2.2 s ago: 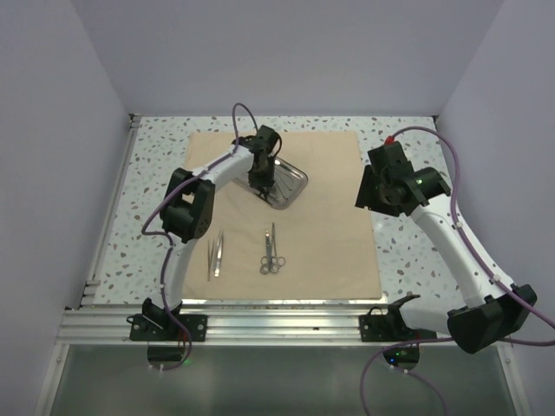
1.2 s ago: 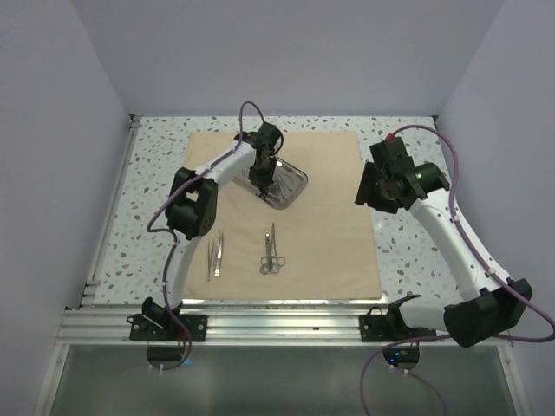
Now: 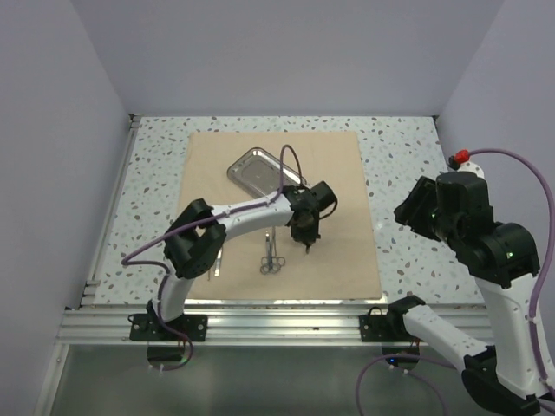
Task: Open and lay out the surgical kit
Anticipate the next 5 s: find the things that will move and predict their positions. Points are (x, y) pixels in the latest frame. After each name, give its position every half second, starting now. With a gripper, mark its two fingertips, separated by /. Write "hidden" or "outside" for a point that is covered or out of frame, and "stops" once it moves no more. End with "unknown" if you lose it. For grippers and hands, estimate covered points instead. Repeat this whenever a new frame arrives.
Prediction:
steel scalpel handle: (308, 237) (322, 249) stops
steel scalpel handle: (283, 174) (283, 174) hidden hidden hidden hidden hidden hidden hidden hidden (270, 186)
robot's left gripper: (307, 241)/(309, 241) (321, 247)/(334, 245) (284, 195)/(294, 193) (277, 197)/(287, 196) (272, 193)/(282, 192) (274, 195)/(282, 195) (276, 204)/(284, 204) (280, 200)/(286, 200) (287, 199)/(287, 199) (265, 189)/(265, 189) (261, 185)/(282, 189)
robot's right gripper: (397, 209)/(416, 217) (401, 224)/(420, 229) (395, 215)/(416, 219) (393, 212)/(414, 216) (392, 210)/(413, 214) (391, 210)/(413, 214) (392, 212)/(413, 216) (393, 212)/(414, 217) (391, 215)/(411, 220) (387, 218)/(407, 225) (384, 219)/(404, 227)

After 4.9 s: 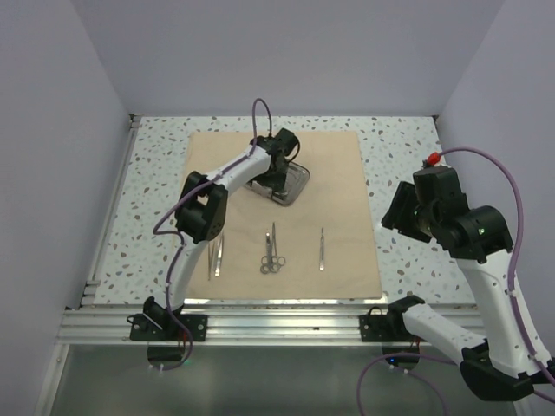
robot's left gripper: (253, 186)/(273, 190) (277, 177)/(298, 180) (276, 177)/(296, 181) (264, 173)/(279, 175) (268, 179)/(279, 180) (268, 190)/(276, 190) (273, 189)/(276, 189) (278, 184)/(278, 184) (277, 186)/(277, 186) (282, 188)/(282, 188) (271, 187)/(287, 189)

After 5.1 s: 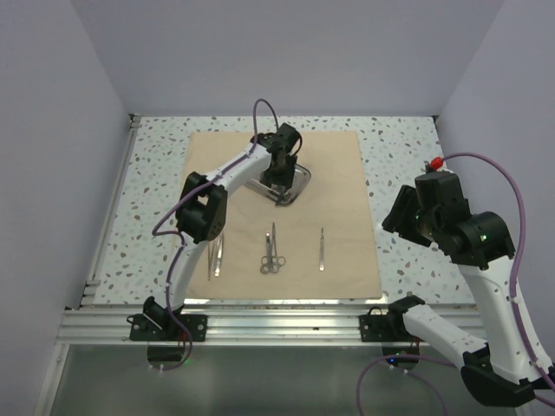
steel instrument tray: (272, 175) (272, 175) (272, 175) (271, 176) (271, 176) (271, 176) (271, 176) (271, 176) (269, 179) (267, 182) (265, 184)
steel scalpel handle: (282, 190) (282, 190) (283, 189) (298, 194) (314, 225) (328, 252) stops
steel scalpel handle: (267, 186) (267, 186) (267, 186) (267, 186) hidden hidden hidden (265, 186) (262, 190) (259, 194) (258, 196)
robot's left gripper: (272, 187)/(286, 189) (276, 195)/(282, 197) (282, 190)/(282, 190) (305, 205)/(305, 205) (316, 249)/(328, 250) (286, 197)/(301, 196) (256, 175)/(268, 174) (261, 175)/(272, 174) (265, 179)/(277, 180) (244, 191)/(253, 194) (244, 189)/(253, 193)
robot's right gripper: (385, 222)/(404, 230) (385, 222)/(404, 230) (387, 223)/(406, 231) (391, 215)/(409, 223) (393, 222)/(420, 230) (384, 220)/(418, 230) (374, 216)/(409, 227) stops

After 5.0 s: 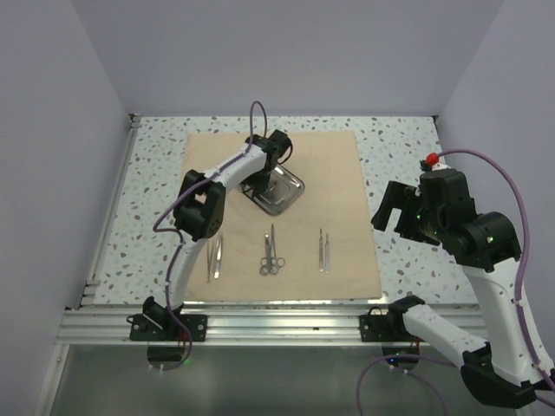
steel scalpel handle: (258, 196) (256, 194) (258, 193) (259, 194) (264, 195) (268, 197) stops
robot's left gripper: (244, 189)/(253, 193) (238, 184)/(247, 187) (253, 189)/(257, 190) (258, 190)/(258, 190) (272, 192)/(272, 192) (269, 193)/(275, 195) (267, 196)/(279, 200) (267, 203)/(273, 205) (272, 204)/(272, 204) (271, 205)/(271, 205) (285, 205)/(285, 205)
robot's right gripper: (374, 219)/(409, 228) (372, 218)/(406, 228) (367, 218)/(402, 229) (368, 220)/(401, 233) (370, 225)/(403, 237) (372, 227)/(404, 239) (370, 226)/(403, 237) (368, 226)/(402, 237) (369, 226)/(402, 238) (369, 229)/(402, 241) (371, 230)/(403, 242)

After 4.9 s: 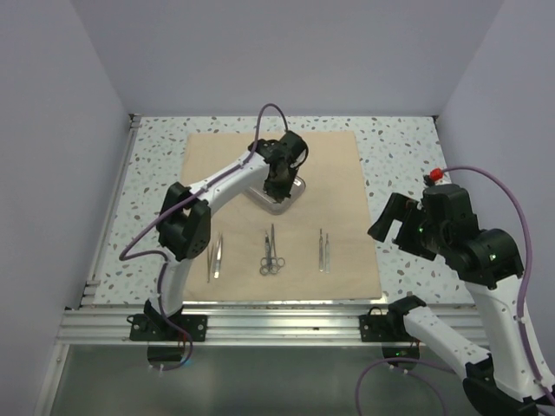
robot's left gripper: (281, 201)/(281, 201) (266, 190)/(281, 192) (253, 179)/(265, 180) (264, 181)/(274, 181) (268, 197)/(276, 198) (271, 193)/(280, 195) (271, 185)/(284, 191) (270, 184)/(281, 193) (276, 192)/(285, 202) (275, 195)/(284, 204) (284, 191)/(291, 199)

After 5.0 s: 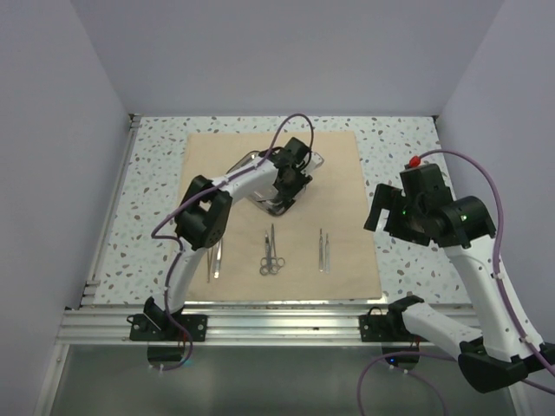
steel scalpel handle: (273, 202) (281, 205) (283, 209) (283, 209) (283, 209) (282, 209) (282, 208) (287, 204) (294, 208) (316, 243) (321, 263)
robot's left gripper: (283, 191)/(291, 199) (291, 195)/(291, 195) (295, 202)/(295, 202) (294, 197)/(294, 197) (259, 203)/(277, 215) (266, 207)/(275, 213) (279, 211)/(279, 211) (290, 204)/(290, 204) (291, 209)/(291, 209) (318, 252)/(318, 252) (308, 258)/(327, 259)
robot's right gripper: (367, 226)/(401, 235) (366, 226)/(401, 235) (368, 227)/(402, 237) (368, 229)/(402, 240) (366, 232)/(399, 242) (363, 231)/(396, 242) (362, 230)/(395, 241) (361, 229)/(394, 241) (365, 233)/(397, 245) (371, 241)/(402, 252) (376, 240)/(407, 249)

